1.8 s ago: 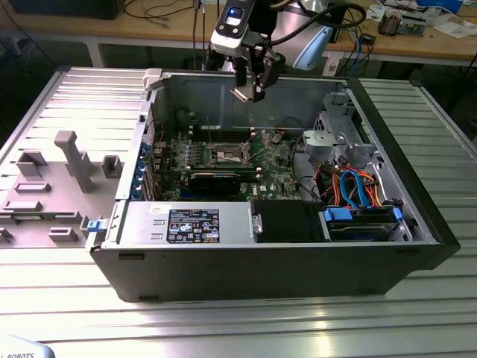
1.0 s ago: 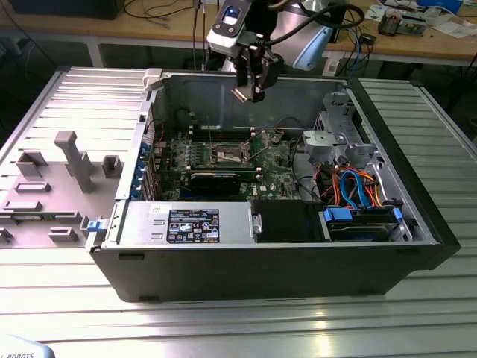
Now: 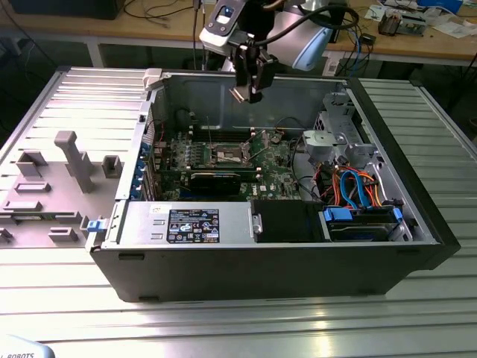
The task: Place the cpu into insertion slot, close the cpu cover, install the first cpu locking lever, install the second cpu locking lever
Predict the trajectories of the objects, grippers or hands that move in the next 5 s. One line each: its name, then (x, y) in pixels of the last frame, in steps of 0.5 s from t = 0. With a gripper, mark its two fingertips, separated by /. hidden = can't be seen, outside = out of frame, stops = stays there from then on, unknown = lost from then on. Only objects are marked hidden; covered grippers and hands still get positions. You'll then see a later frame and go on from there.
silver cpu chip: (244, 92) (245, 95) (245, 97) (245, 99) (245, 100) (245, 100) (245, 101) (245, 101) (245, 102) (245, 105) (244, 106)
gripper: (253, 101)/(242, 88) (252, 102)/(243, 89) (251, 106)/(244, 92) (249, 108)/(243, 94) (248, 110)/(244, 96) (248, 110)/(244, 96) (248, 110)/(244, 96) (248, 110)/(244, 96) (247, 111)/(244, 97) stops

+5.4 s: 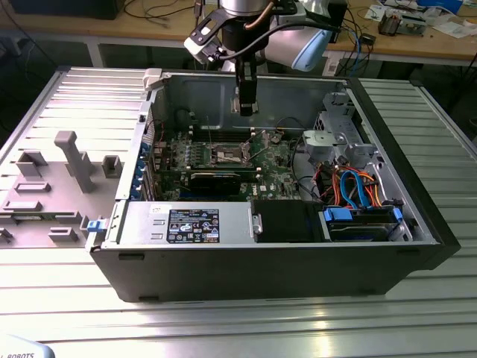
silver cpu chip: (244, 106) (244, 106) (243, 107) (242, 108) (241, 108) (241, 108) (241, 109) (241, 111) (240, 114) stops
gripper: (246, 114)/(244, 100) (246, 114)/(244, 100) (244, 115)/(242, 101) (243, 116)/(241, 102) (242, 116)/(241, 102) (242, 116)/(241, 102) (242, 116)/(241, 102) (242, 119)/(240, 105) (241, 123)/(240, 109) stops

